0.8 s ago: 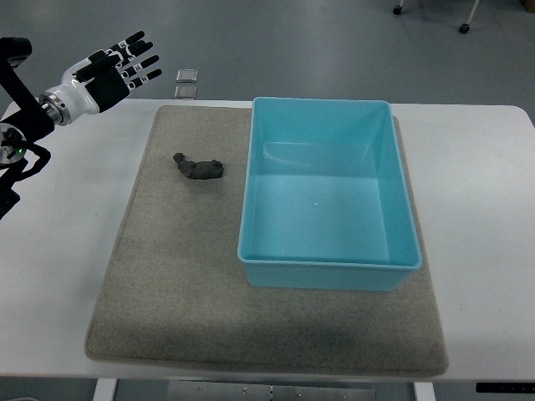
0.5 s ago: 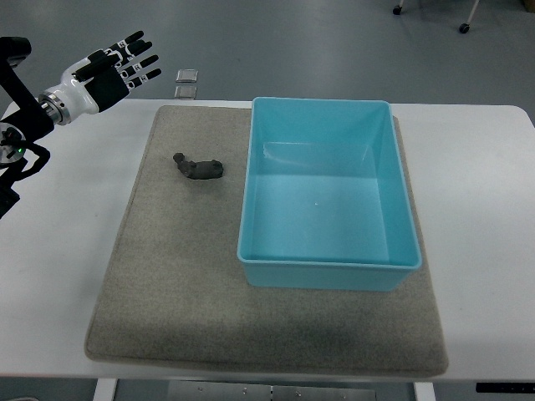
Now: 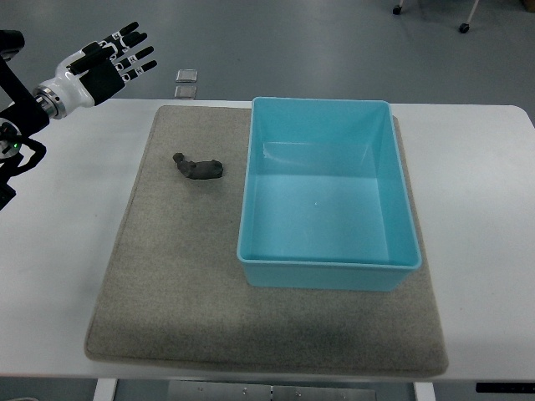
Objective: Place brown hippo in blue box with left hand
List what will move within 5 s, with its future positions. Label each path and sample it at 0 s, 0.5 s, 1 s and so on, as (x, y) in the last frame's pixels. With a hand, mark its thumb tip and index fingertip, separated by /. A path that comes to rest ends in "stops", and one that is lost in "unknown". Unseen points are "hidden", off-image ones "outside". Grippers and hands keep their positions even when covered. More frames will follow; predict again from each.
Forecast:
brown toy hippo: (199, 168) (199, 168) (199, 168) (199, 168) (199, 168) (199, 168) (199, 168) (200, 167) (200, 166) (200, 164) (198, 153)
black and white robot hand: (113, 49)/(137, 24) (141, 66)/(149, 30) (171, 101)/(176, 52) (196, 149)/(211, 90) (202, 171)/(222, 112) (204, 184)/(229, 126) (200, 187)/(229, 135) (201, 184)/(225, 149) (202, 181)/(222, 156) (204, 177)/(221, 158) (202, 165)/(217, 148)

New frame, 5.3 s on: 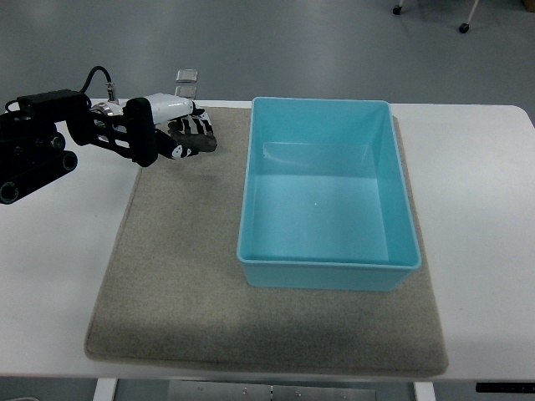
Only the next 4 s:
brown toy hippo: (193, 140) (201, 102) (280, 147) (313, 188) (318, 193) stops
black and white robot hand: (196, 153)/(212, 136) (203, 116)/(223, 98) (279, 160)/(302, 144) (309, 195)/(346, 161) (303, 152)/(340, 84) (272, 70)/(268, 6) (183, 82)/(201, 49) (139, 86)/(171, 62) (126, 75)/(160, 50)

